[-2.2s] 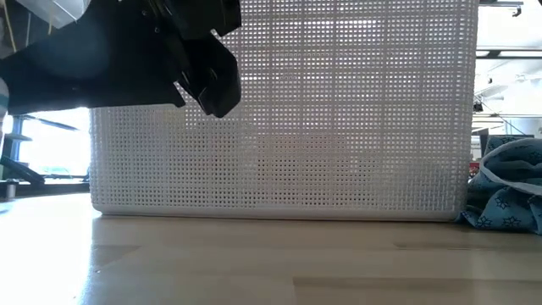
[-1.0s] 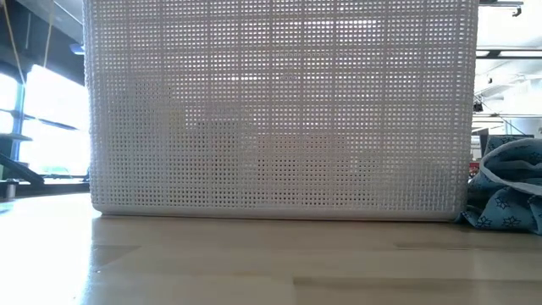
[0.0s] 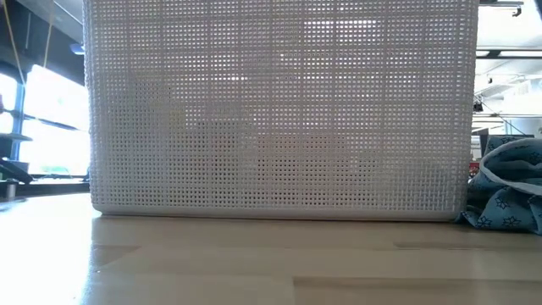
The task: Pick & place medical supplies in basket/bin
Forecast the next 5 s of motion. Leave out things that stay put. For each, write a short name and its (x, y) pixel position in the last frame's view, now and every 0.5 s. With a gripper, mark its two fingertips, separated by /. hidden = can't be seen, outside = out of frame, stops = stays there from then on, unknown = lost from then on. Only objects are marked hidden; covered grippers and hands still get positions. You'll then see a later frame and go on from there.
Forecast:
white mesh plastic basket: (281, 108) (281, 108) (281, 108) (264, 108) (259, 109) stops
right gripper: (237, 83)/(275, 86) (239, 123)/(284, 127) (258, 134)/(301, 136) (244, 129)/(284, 134) (244, 134)/(284, 140) (252, 136)/(281, 140) (258, 106)/(278, 107) (275, 78)/(291, 78) (278, 78)/(292, 78) (281, 78)/(293, 78) (284, 78)/(294, 78)

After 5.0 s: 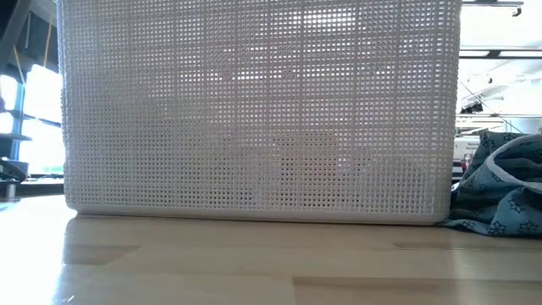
white mesh plastic basket: (259, 109) (252, 111) (246, 112) stops
left gripper: (225, 80)/(252, 64) (207, 75)/(222, 69) (188, 69)/(202, 68) (188, 69)/(202, 68) (188, 66)/(202, 64) (190, 47)/(203, 46) (190, 47)/(203, 45) (190, 46)/(203, 44) (192, 46)/(210, 44) (195, 46)/(216, 44) (196, 46)/(220, 44)
right gripper: (284, 78)/(294, 78) (354, 69)/(366, 73) (349, 71)/(362, 75) (349, 71)/(362, 75) (352, 71)/(364, 74) (349, 68)/(361, 72) (350, 68)/(362, 72) (351, 68)/(362, 72) (366, 68)/(377, 72) (381, 69)/(392, 73) (390, 69)/(401, 73)

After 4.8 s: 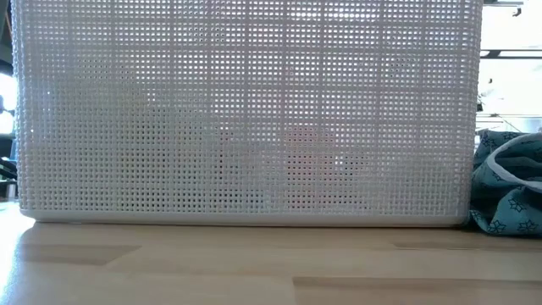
right gripper: (390, 69)/(401, 73) (390, 69)/(401, 73) (390, 69)/(401, 73) (390, 69)/(401, 73) (383, 66)/(396, 69) (352, 49)/(371, 52) (320, 32)/(346, 34) (289, 18)/(321, 20) (256, 22)/(293, 26) (221, 63)/(266, 67) (218, 93)/(257, 97)

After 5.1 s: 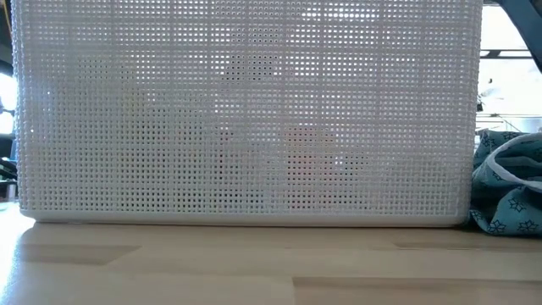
right gripper: (218, 95)/(256, 98) (224, 97)/(240, 98) (251, 95)/(264, 97) (310, 44)/(322, 46) (347, 42)/(360, 44) (413, 74)/(426, 76) (483, 121)/(500, 119) (502, 155)/(524, 151) (453, 169)/(483, 169) (457, 174)/(491, 174) (455, 176)/(482, 177)

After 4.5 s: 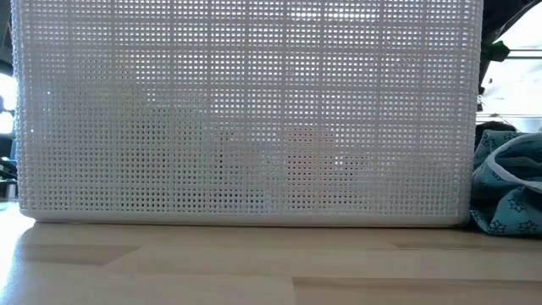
white mesh plastic basket: (246, 112) (246, 112) (246, 112) (246, 112) (240, 112) (234, 112) stops
right gripper: (457, 174)/(491, 174) (455, 176)/(482, 177) (454, 177)/(473, 180) (445, 179)/(462, 182) (440, 180)/(457, 183) (432, 169)/(449, 172) (417, 152)/(434, 155) (402, 136)/(419, 137) (413, 122)/(430, 125) (398, 96)/(414, 99) (377, 78)/(391, 81)

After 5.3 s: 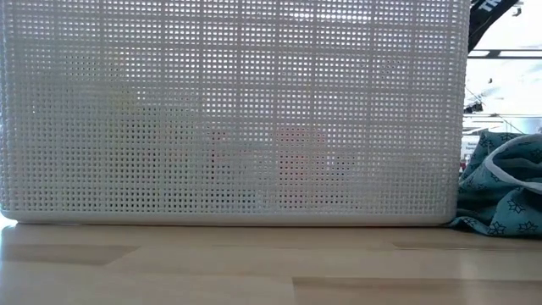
right gripper: (377, 78)/(391, 81) outside outside outside (233, 44)/(269, 47) (188, 96)/(239, 101) (174, 115)/(222, 123) (180, 117)/(220, 124) (180, 118)/(220, 124) stops

